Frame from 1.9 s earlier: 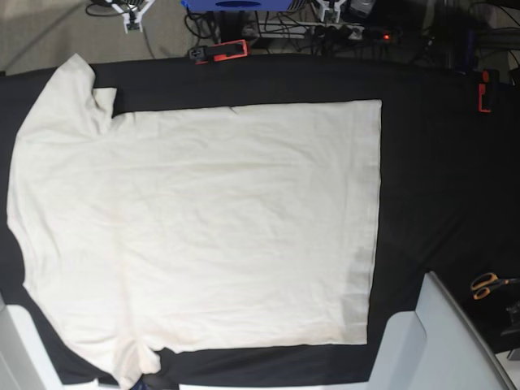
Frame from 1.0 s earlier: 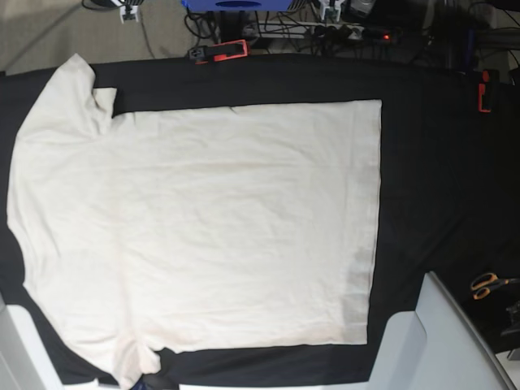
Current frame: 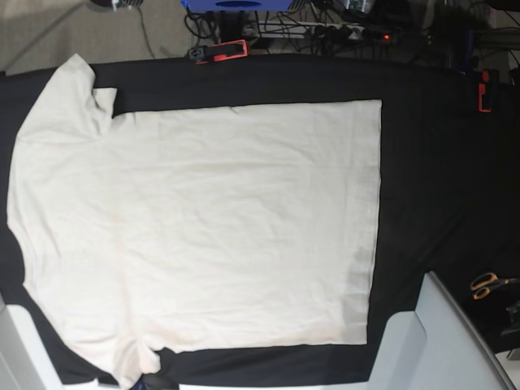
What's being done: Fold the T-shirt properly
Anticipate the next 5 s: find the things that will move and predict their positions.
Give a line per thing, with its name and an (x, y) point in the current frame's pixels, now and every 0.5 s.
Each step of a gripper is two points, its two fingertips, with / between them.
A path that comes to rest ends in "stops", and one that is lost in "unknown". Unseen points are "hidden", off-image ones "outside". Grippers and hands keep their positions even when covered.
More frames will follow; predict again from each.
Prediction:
robot's left gripper: outside (345, 23)/(345, 23) (346, 91)/(346, 91) (417, 113)/(417, 113) (436, 112)/(435, 112) (435, 110)/(435, 110) (432, 105)/(432, 105) (433, 103)/(432, 104) (433, 103)/(432, 103) (403, 91)/(391, 97) (398, 98)/(386, 104)
robot's right gripper: outside (70, 23)/(70, 23) (26, 105)/(26, 105) (32, 157)/(32, 157) (37, 136)/(29, 126) (30, 113)/(20, 99) (45, 101)/(36, 85) (58, 108)/(48, 93) (76, 99)/(75, 99) stops

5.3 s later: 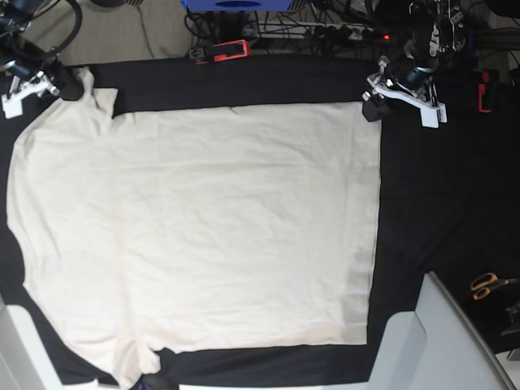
white T-shirt: (191, 224) (191, 224) (191, 224) (190, 226) (190, 233) (190, 243) (190, 254) (192, 260) (193, 265) stops
robot's left gripper: (380, 110)/(368, 115) (368, 115)/(362, 117) (364, 114)/(363, 115) (357, 123)/(356, 123) (356, 148)/(355, 148) (361, 173)/(360, 174) (356, 194)/(355, 195) (362, 211)/(361, 212) (369, 233)/(368, 233) (365, 238)/(364, 238) (366, 233)/(365, 233)
robot's right gripper: (74, 100)/(74, 99) (74, 100)/(74, 99) (74, 100)/(73, 99) (54, 120)/(53, 119) (54, 151)/(53, 150) (42, 185)/(41, 184) (54, 212)/(54, 212) (56, 235)/(55, 235) (56, 246)/(55, 246) stops

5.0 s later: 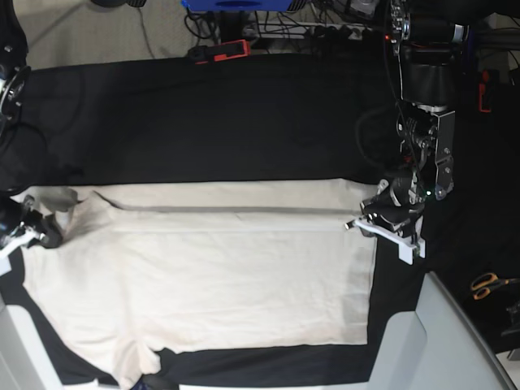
robot's left gripper: (366, 233)/(365, 233) (367, 232)/(366, 232) (430, 267)/(415, 276) (403, 188)/(387, 195) (403, 185)/(387, 192) (403, 185)/(387, 192) (402, 178)/(386, 185) (412, 163)/(391, 184) (389, 176)/(373, 199) (361, 189)/(352, 199) (360, 191)/(352, 201)
robot's right gripper: (55, 249)/(54, 248) (62, 266)/(49, 255) (4, 252)/outside (16, 202)/(17, 175) (16, 214)/(18, 187) (23, 225)/(22, 197) (26, 211)/(26, 203) (26, 207)/(26, 206) stops

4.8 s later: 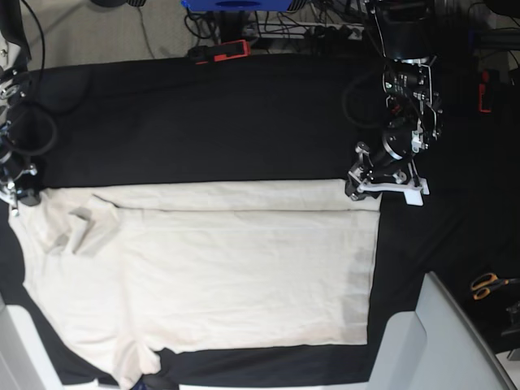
white T-shirt: (193, 266) (193, 266) (193, 266) (193, 266) (193, 264) (195, 246) (192, 228) (194, 208) (197, 194) (198, 188) (199, 188)
robot's left gripper: (361, 187)/(352, 197) (377, 182)/(366, 199) (373, 194)/(363, 211) (363, 196)/(359, 201) (361, 191)/(360, 192) (372, 166)/(371, 167) (377, 149)/(376, 150) (383, 118)/(382, 119) (390, 103)/(389, 104) (389, 98)/(388, 99) (389, 98)/(388, 99)
robot's right gripper: (29, 206)/(29, 205) (25, 206)/(25, 205) (25, 206)/(25, 206) (25, 206)/(25, 206) (26, 206)/(26, 205) (16, 186)/(16, 186) (14, 152)/(14, 152) (17, 139)/(17, 138) (15, 123)/(14, 122) (15, 123)/(15, 122) (22, 121)/(22, 120)

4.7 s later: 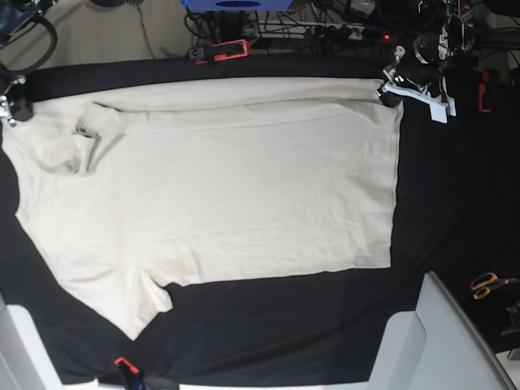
robot's left gripper: (391, 97)/(389, 98) (390, 101)/(388, 101) (390, 101)/(389, 102) (392, 100)/(386, 103) (424, 78)/(415, 83) (475, 102)/(467, 109) (440, 161)/(429, 166) stops
robot's right gripper: (22, 122)/(22, 121) (23, 118)/(23, 117) (26, 111)/(25, 110) (27, 116)/(26, 105) (18, 104)/(18, 84) outside (10, 216)/outside (19, 218)/(4, 201) (27, 224)/(12, 208) (33, 226)/(24, 217) (27, 218)/(26, 217)

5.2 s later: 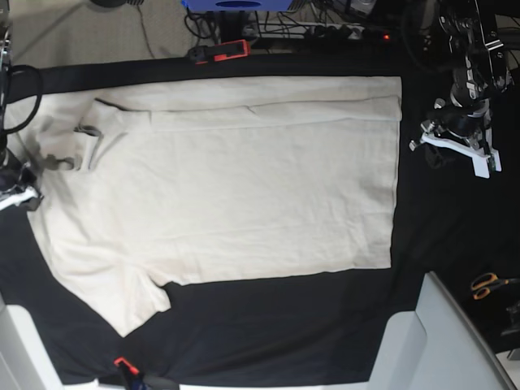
robot's left gripper: (443, 160)/(432, 165) (444, 161)/(433, 165) (444, 161)/(433, 165) (443, 156)/(432, 161) (443, 156)/(432, 161) (444, 156)/(433, 161) (443, 154)/(432, 159) (453, 192)/(428, 207) (426, 238)/(399, 254) (416, 236)/(389, 252) (386, 245)/(365, 256)
robot's right gripper: (33, 213)/(32, 213) (22, 214)/(20, 213) (19, 190)/(18, 189) (36, 188)/(23, 182) (35, 242)/(15, 233) (62, 232)/(42, 225) (57, 234)/(51, 231) (56, 233)/(55, 232) stops

